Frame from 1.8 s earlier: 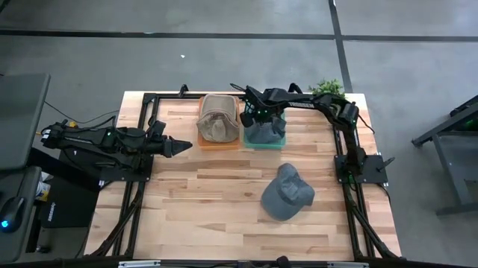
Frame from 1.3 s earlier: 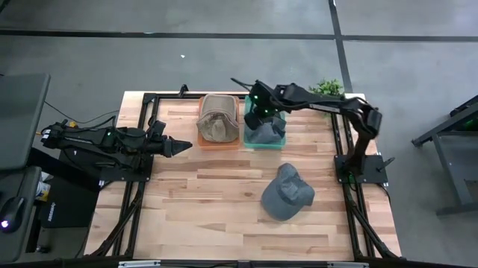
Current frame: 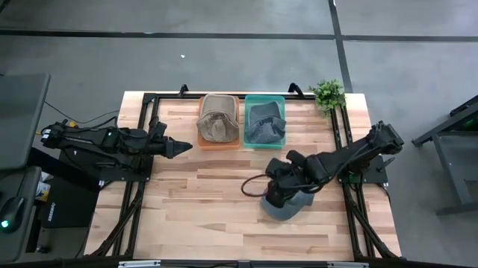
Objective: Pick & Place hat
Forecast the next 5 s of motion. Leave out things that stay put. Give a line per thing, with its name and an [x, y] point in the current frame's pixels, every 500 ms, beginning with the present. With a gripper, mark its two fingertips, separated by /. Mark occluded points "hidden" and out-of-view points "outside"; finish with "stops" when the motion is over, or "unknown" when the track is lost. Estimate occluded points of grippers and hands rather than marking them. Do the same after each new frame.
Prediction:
robot's left gripper: [190, 144]/[192, 146] [190, 146]/[192, 148] [190, 154]/[191, 157] [189, 157]/[191, 161] stops
robot's right gripper: [271, 182]/[274, 177] [259, 209]/[266, 199] [257, 220]/[263, 213] [255, 219]/[262, 212] [258, 228]/[261, 224] [289, 220]/[296, 213] [282, 206]/[294, 197] [285, 192]/[299, 191] [291, 194]/[305, 195] [296, 195]/[311, 197] [292, 196]/[306, 198]

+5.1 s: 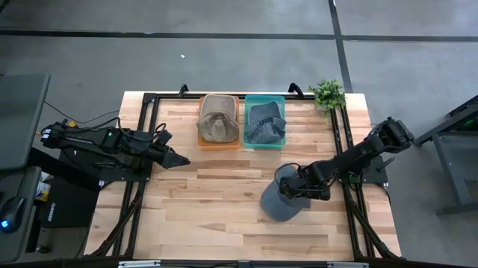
blue-gray baseball cap: [285, 194] [283, 194] [278, 190] [272, 177] [266, 163] [258, 154] [256, 150] [255, 148] [254, 146] [253, 146] [252, 151]
robot's left gripper: [188, 160]/[190, 162] [188, 160]/[190, 162] [188, 161]/[190, 163] [189, 161]/[191, 162] [202, 165]/[203, 163] [217, 161]/[217, 156] [223, 158]/[222, 145] [230, 162]/[228, 148] [242, 162]/[241, 147] [245, 160]/[245, 156] [245, 161]/[245, 161]
robot's right gripper: [292, 196]/[305, 199] [297, 196]/[297, 196] [291, 189]/[291, 189] [287, 174]/[288, 174] [274, 158]/[274, 157] [269, 148]/[269, 148] [266, 144]/[266, 144] [262, 143]/[262, 142] [260, 142]/[260, 142] [260, 142]/[260, 142] [258, 147]/[258, 144]

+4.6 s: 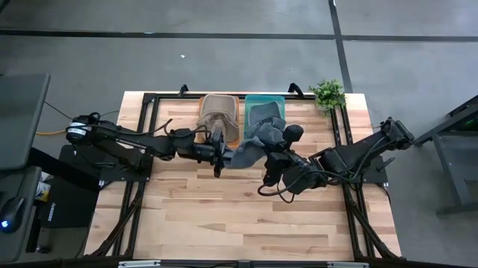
blue-gray baseball cap: [253, 146] [251, 152] [249, 153] [246, 152] [246, 152] [243, 142] [245, 145] stops
robot's left gripper: [245, 159]/[245, 158] [245, 161]/[245, 161] [245, 161]/[245, 161] [245, 153]/[245, 153] [242, 159]/[242, 159] [233, 146]/[233, 146] stops
robot's right gripper: [260, 142]/[260, 142] [257, 148]/[258, 144] [254, 161]/[257, 149] [263, 155]/[267, 141] [265, 163]/[267, 149] [263, 156]/[265, 142] [256, 149]/[257, 135] [251, 161]/[250, 148] [249, 163]/[248, 151] [242, 158]/[242, 146] [247, 155]/[247, 143]

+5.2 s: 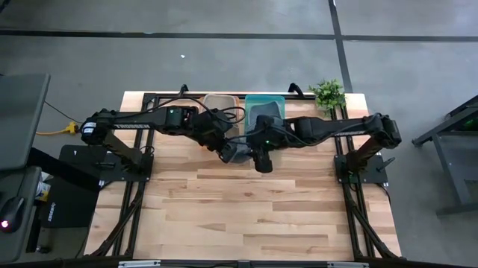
blue-gray baseball cap: [243, 149] [243, 149] [243, 149] [243, 150] [244, 152] [246, 155] [251, 157] [259, 157] [264, 154] [267, 149] [266, 138]
robot's left gripper: [233, 150]/[233, 150] [234, 150]/[234, 150] [234, 150]/[234, 150] [235, 150]/[235, 150] [235, 149]/[235, 149] [232, 145]/[238, 152] [225, 135]/[235, 144] [217, 135]/[226, 143] [218, 146]/[225, 150] [205, 150]/[206, 150] [194, 148]/[193, 147]
robot's right gripper: [247, 155]/[248, 140] [242, 160]/[242, 142] [239, 162]/[239, 146] [240, 161]/[240, 160] [242, 164]/[242, 164] [242, 164]/[242, 164] [247, 164]/[247, 164] [258, 166]/[258, 166] [263, 160]/[263, 160] [264, 156]/[264, 156] [259, 138]/[259, 138]

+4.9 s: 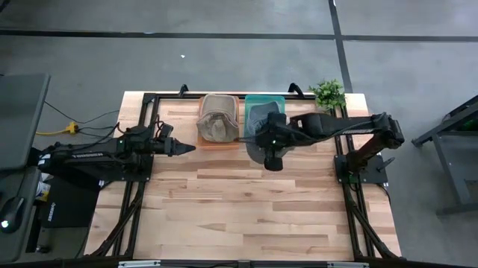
blue-gray baseball cap: [266, 141] [265, 125] [264, 110] [262, 100] [259, 99] [259, 101] [259, 102] [260, 103] [261, 104] [261, 112] [263, 118]
robot's left gripper: [195, 148]/[195, 147] [193, 151]/[192, 150] [193, 145]/[193, 146] [193, 145]/[193, 146] [193, 151]/[190, 152] [191, 152]/[188, 153] [191, 156]/[187, 158] [186, 153]/[181, 156] stops
robot's right gripper: [260, 144]/[260, 144] [262, 118]/[262, 118] [262, 103]/[262, 103] [259, 92]/[259, 92] [252, 95]/[252, 94] [254, 95]/[254, 95] [254, 96]/[254, 96] [255, 96]/[255, 96] [255, 95]/[255, 95] [255, 106]/[255, 106] [260, 120]/[260, 120]

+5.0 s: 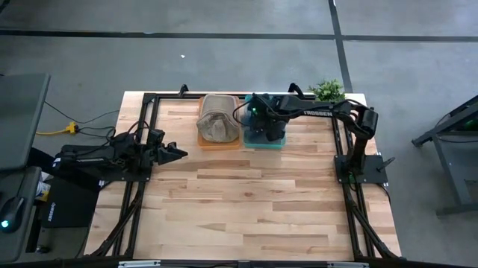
robot's right gripper: [260, 120]/[260, 120] [263, 126]/[262, 124] [266, 123]/[265, 115] [268, 133]/[266, 123] [272, 138]/[270, 128] [275, 141]/[273, 130] [269, 139]/[271, 132] [267, 133]/[267, 133] [269, 136]/[269, 136] [270, 138]/[270, 138] [266, 139]/[266, 139]

